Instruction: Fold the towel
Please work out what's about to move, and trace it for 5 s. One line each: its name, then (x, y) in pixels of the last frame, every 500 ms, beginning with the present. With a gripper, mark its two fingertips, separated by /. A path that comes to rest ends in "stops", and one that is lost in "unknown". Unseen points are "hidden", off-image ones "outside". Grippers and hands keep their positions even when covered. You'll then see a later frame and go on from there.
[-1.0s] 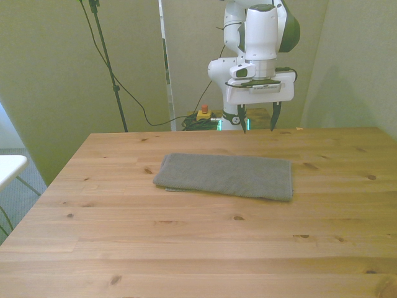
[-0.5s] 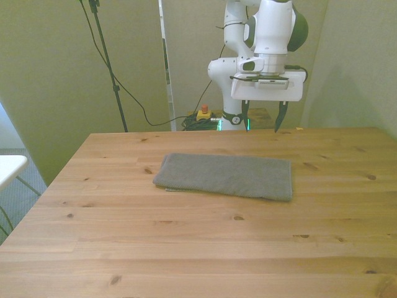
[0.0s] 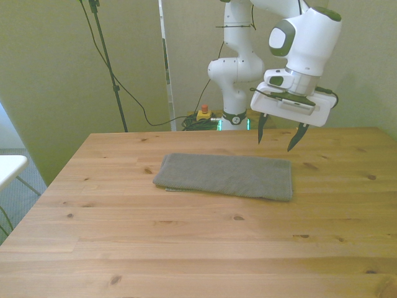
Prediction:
grey towel: (225, 176) (225, 176) (225, 176) (225, 176) (225, 176) (224, 176) (223, 175) (221, 174) (218, 170) (212, 164) (206, 160)
gripper: (261, 140)/(287, 147) (270, 156)/(296, 166) (282, 165)/(306, 177) (273, 165)/(296, 178) (255, 161)/(277, 175) (256, 162)/(278, 175) (261, 163)/(272, 169) (264, 163)/(266, 164) (262, 148)/(262, 148) (248, 136)/(248, 136) (225, 129)/(225, 129)

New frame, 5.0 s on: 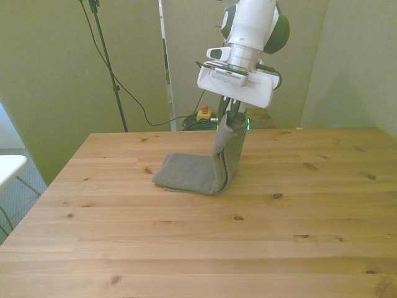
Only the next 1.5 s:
grey towel: (206, 160) (199, 161) (195, 164) (194, 167)
gripper: (225, 129)/(225, 129) (200, 129)/(200, 129) (190, 137)/(190, 137) (185, 136)/(190, 137)

